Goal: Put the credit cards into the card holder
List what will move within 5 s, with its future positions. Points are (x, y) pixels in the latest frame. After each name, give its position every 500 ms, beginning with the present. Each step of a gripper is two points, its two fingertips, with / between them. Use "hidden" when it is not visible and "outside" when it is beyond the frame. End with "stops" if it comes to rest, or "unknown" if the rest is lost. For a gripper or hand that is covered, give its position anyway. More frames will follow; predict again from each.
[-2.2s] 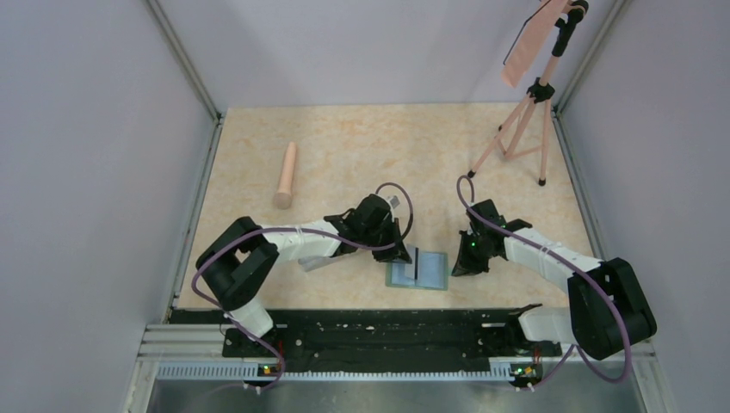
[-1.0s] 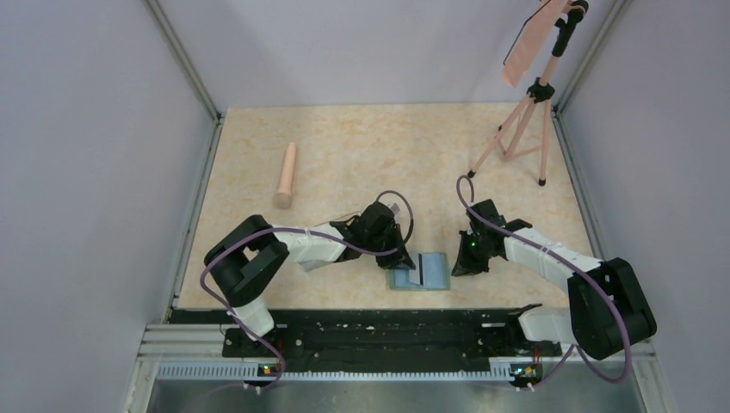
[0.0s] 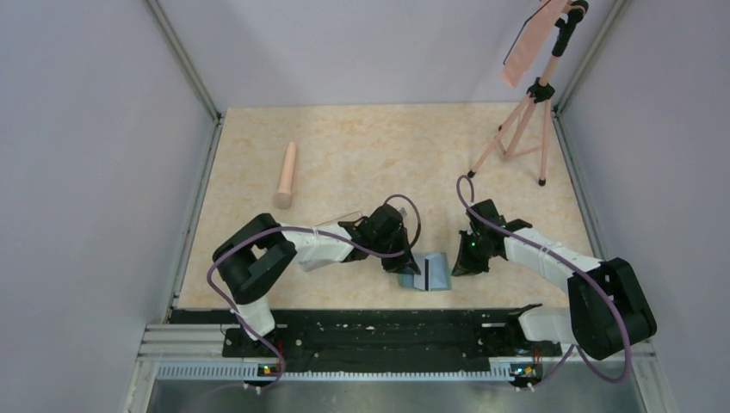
robot's right gripper: (455, 272)/(456, 273) (455, 272)/(456, 273) (455, 272)/(455, 272) (455, 272)/(455, 272) (455, 272)/(455, 272) (451, 269)/(463, 271) (455, 257)/(458, 258) (448, 260)/(449, 260) (450, 270)/(450, 270) stops

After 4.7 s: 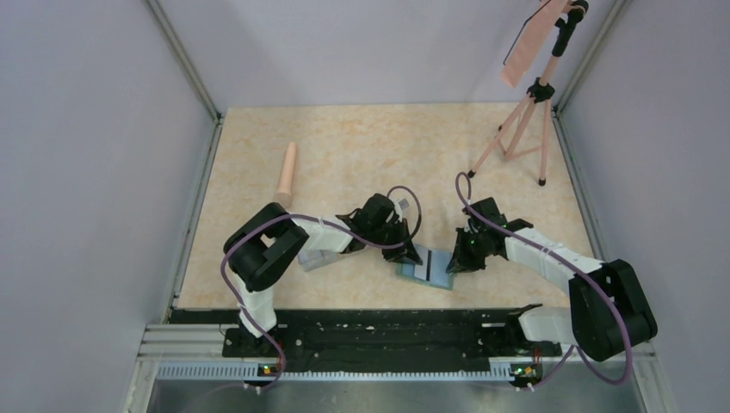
silver credit card with black stripe: (421, 265) (424, 266) (423, 267) (427, 267) (434, 269) (434, 269) (431, 267) (431, 268) (439, 268) (438, 267) (423, 264)
robot's left gripper: (422, 263)/(422, 263) (422, 267)/(425, 266) (409, 270)/(423, 269) (416, 269)/(425, 269) (431, 271)/(437, 271) (416, 261)/(430, 263) (382, 262)/(397, 262) (388, 265)/(403, 264) (398, 267)/(407, 265) (401, 260)/(401, 260) (396, 252)/(396, 252)
robot's right gripper: (449, 270)/(450, 270) (450, 270)/(450, 270) (451, 269)/(451, 269) (452, 269)/(453, 269) (453, 271)/(454, 271) (449, 259)/(458, 261) (444, 246)/(450, 247) (445, 268)/(445, 268) stops

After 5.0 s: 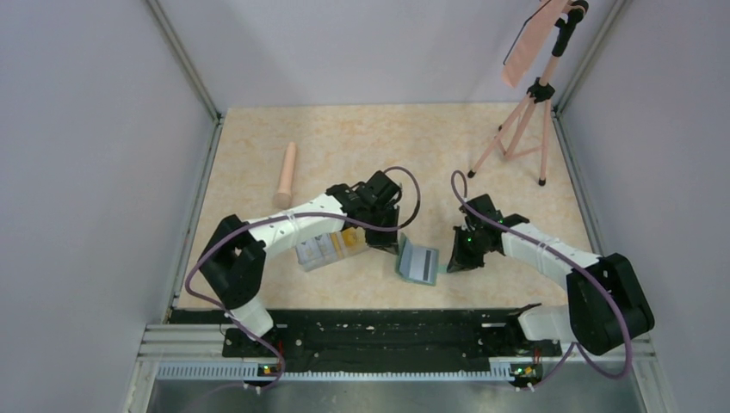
green card holder: (416, 261) (407, 262) (407, 262) (407, 262) (408, 263) (415, 265) (415, 265) (416, 265) (417, 264) (412, 262) (395, 266)
silver credit card with black stripe: (422, 264) (419, 265) (419, 265) (419, 265) (420, 265) (426, 266) (427, 266) (427, 266) (427, 265) (418, 264) (395, 267)
robot's left gripper: (398, 252)/(398, 252) (426, 265)/(432, 265) (388, 261)/(401, 260) (364, 260)/(381, 259) (380, 252)/(395, 249) (394, 256)/(405, 253) (406, 255)/(418, 253) (375, 267)/(394, 266) (399, 262)/(413, 259) (392, 253)/(392, 253) (391, 263)/(402, 265)
robot's right gripper: (448, 269)/(449, 269) (447, 265)/(448, 265) (439, 257)/(439, 257) (436, 262)/(437, 262) (438, 268)/(438, 268) (438, 269)/(439, 269) (444, 264)/(444, 264) (448, 273)/(449, 273) (447, 274)/(447, 275) (442, 266)/(443, 266) (434, 257)/(434, 257)

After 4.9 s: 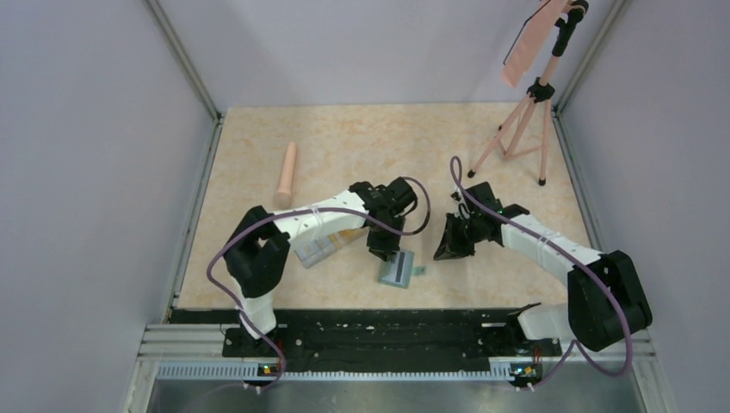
robot's left gripper: (386, 259)/(393, 261) (403, 275)/(416, 276) (406, 277)/(410, 277) (402, 272)/(416, 273) (426, 269)/(440, 270) (424, 272)/(427, 272) (423, 272)/(429, 273) (423, 272)/(423, 272) (406, 271)/(406, 271) (405, 265)/(405, 265) (405, 264)/(405, 264)
robot's right gripper: (435, 257)/(435, 257) (428, 251)/(429, 252) (412, 261)/(412, 262) stops

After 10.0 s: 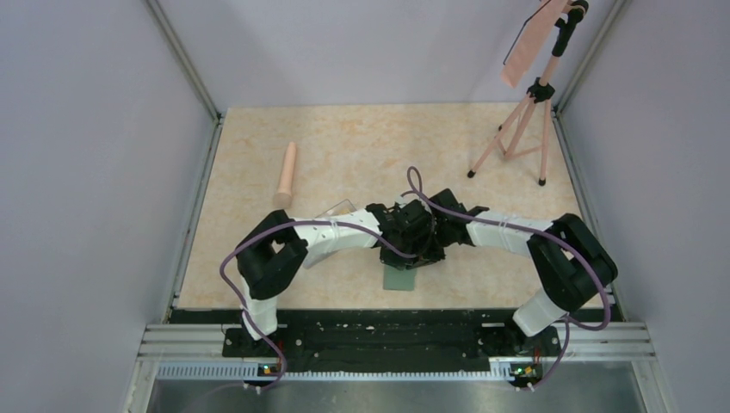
robot's left gripper: (401, 268)/(401, 268) (404, 271)/(404, 271) (406, 269)/(406, 269) (403, 276)/(403, 276) (403, 276)/(403, 276) (401, 277)/(401, 277) (389, 264)/(413, 268) (344, 218)/(362, 205) (278, 205)/(304, 192) (249, 218)/(280, 213) (253, 205)/(283, 201)
robot's right gripper: (408, 267)/(408, 267) (417, 272)/(417, 272) (413, 267)/(414, 267) (411, 271)/(412, 271) (410, 275)/(410, 275) (409, 277)/(410, 277) (411, 261)/(422, 262) (441, 215)/(463, 229) (473, 206)/(504, 217) (491, 227)/(524, 235) (500, 216)/(534, 223)

